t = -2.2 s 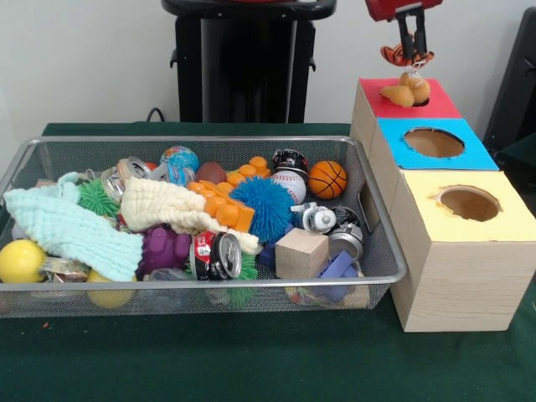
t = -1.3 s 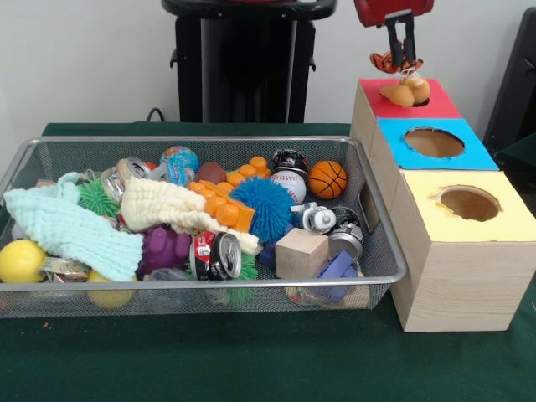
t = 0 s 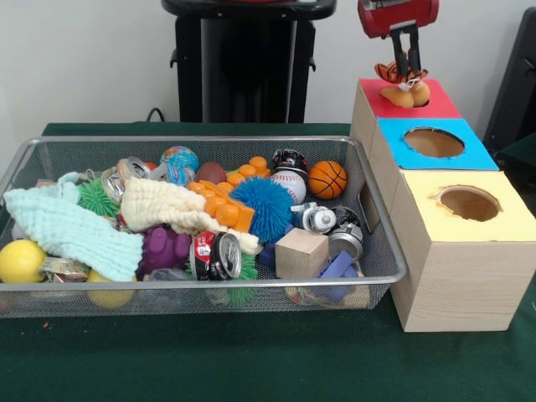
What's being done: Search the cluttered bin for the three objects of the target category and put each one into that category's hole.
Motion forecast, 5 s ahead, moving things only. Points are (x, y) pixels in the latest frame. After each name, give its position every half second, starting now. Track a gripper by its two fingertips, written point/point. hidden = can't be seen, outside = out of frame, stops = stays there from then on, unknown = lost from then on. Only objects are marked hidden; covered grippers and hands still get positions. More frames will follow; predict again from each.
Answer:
striped tiger toy: (399, 73) (401, 74) (404, 84) (404, 90) (403, 95) hidden hidden hidden hidden hidden hidden
black and red soda can: (215, 256) (215, 256) (215, 256) (215, 256) (215, 256) (212, 257) (210, 257) (207, 258) stops
gripper: (407, 75)/(407, 75) (410, 76)/(410, 76) (413, 89)/(413, 89) (414, 107)/(414, 107) (405, 119)/(405, 119) (413, 125)/(393, 129) (411, 114)/(391, 118) (408, 95)/(386, 99) (408, 84)/(385, 87) (395, 72)/(395, 72) (392, 65)/(392, 65)

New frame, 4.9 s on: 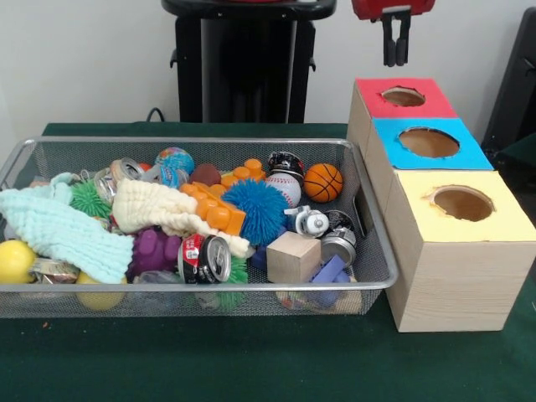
gripper: (393, 67)/(393, 67) (375, 60)/(375, 60) (342, 57)/(342, 57) (294, 59)/(294, 59) (220, 76)/(220, 76) (171, 110)/(171, 110) (150, 144)/(150, 144) (159, 160)/(127, 158) (135, 172)/(101, 169) (119, 183)/(83, 179) (96, 207)/(59, 205)

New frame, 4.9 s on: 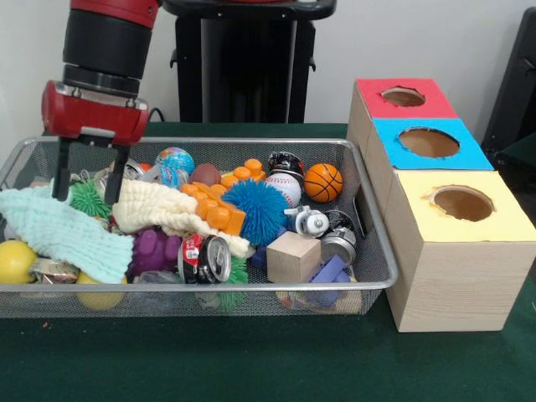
mint green cloth: (64, 229) (64, 229) (64, 229) (64, 229) (64, 230) (62, 232) (62, 231) (65, 230) (85, 224) (126, 207) (169, 204)
cream cloth: (172, 214) (172, 214) (172, 214) (172, 214) (172, 214) (172, 214) (172, 214) (172, 214) (178, 214) (200, 213) (222, 209)
orange toy brick: (213, 208) (213, 208) (213, 208) (213, 208) (213, 208) (213, 208) (213, 208) (213, 208) (215, 209) (226, 210) (250, 207)
black and red soda can: (204, 260) (204, 260) (204, 260) (204, 260) (204, 260) (204, 260) (204, 260) (204, 260) (204, 260) (214, 260) (252, 265)
gripper: (87, 213)/(50, 211) (76, 228)/(39, 227) (85, 233)/(49, 232) (89, 233)/(56, 234) (84, 240)/(51, 241) (80, 249)/(47, 250) (65, 259)/(65, 259) (69, 248)/(69, 248) (133, 219)/(133, 219) (218, 209)/(218, 209) (218, 201)/(218, 201)

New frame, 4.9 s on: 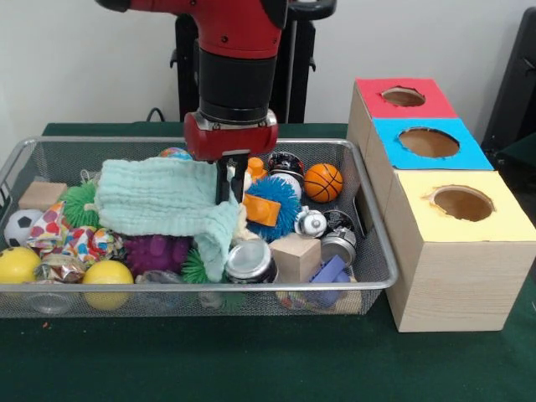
mint green cloth: (169, 205) (166, 197) (182, 174) (232, 142) (270, 140) (273, 134) (298, 127) (329, 119) (322, 122) (280, 153) (278, 162)
cream cloth: (222, 209) (222, 209) (222, 206) (215, 200) (204, 199) stops
orange toy brick: (250, 207) (248, 206) (253, 198) (255, 190) (235, 200) stops
black and red soda can: (250, 264) (260, 269) (265, 271) stops
crushed plastic bottle: hidden hidden hidden hidden (192, 155) (192, 153) (203, 149) (214, 147) stops
gripper: (227, 207)/(227, 207) (213, 198)/(213, 198) (228, 178)/(228, 178) (280, 138)/(280, 138) (304, 121)/(304, 121) (295, 119)/(295, 119) (319, 103)/(319, 103) (356, 84)/(356, 84) (338, 86)/(338, 86) (279, 123)/(264, 123) (257, 142)/(225, 142)

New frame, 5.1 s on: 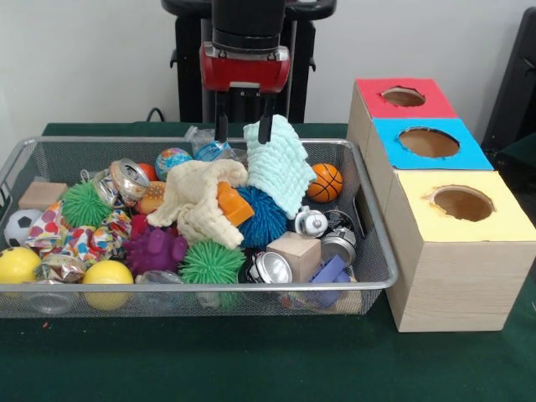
crushed silver can: (121, 183) (121, 183) (121, 183) (121, 183) (121, 184) (115, 184) (110, 185) (116, 185) (122, 169) (121, 169) (113, 163)
gripper: (256, 143)/(224, 142) (242, 147)/(210, 146) (194, 151)/(160, 150) (158, 159)/(124, 158) (161, 172)/(130, 173) (140, 175)/(111, 176) (126, 178)/(97, 179) (132, 185)/(103, 186) (138, 193)/(110, 196) stops

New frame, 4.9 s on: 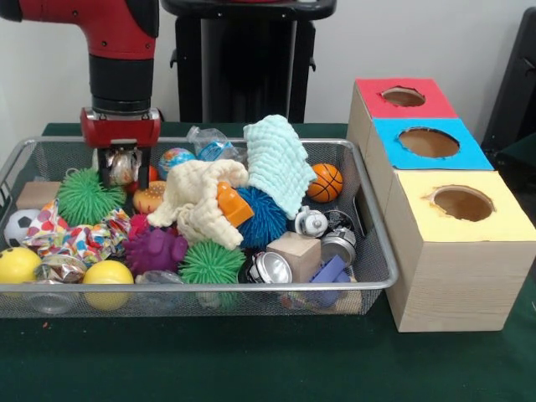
crushed silver can: (117, 165) (97, 156) (89, 155) (83, 155) (77, 155) (53, 156) (37, 158) (35, 161) (34, 161) (39, 157) (42, 156)
green spiky ball: (90, 198) (88, 195) (87, 195) (87, 194) (86, 194) (86, 195) (87, 196) (87, 196) (88, 197) (92, 202) (96, 213)
gripper: (136, 192)/(108, 194) (133, 185)/(105, 187) (130, 180)/(103, 182) (128, 180)/(101, 181) (127, 178)/(100, 180) (114, 170)/(87, 171) (93, 160)/(66, 163) (90, 161)/(64, 165) (91, 168)/(64, 173) (87, 187)/(62, 191) (96, 213)/(78, 217)

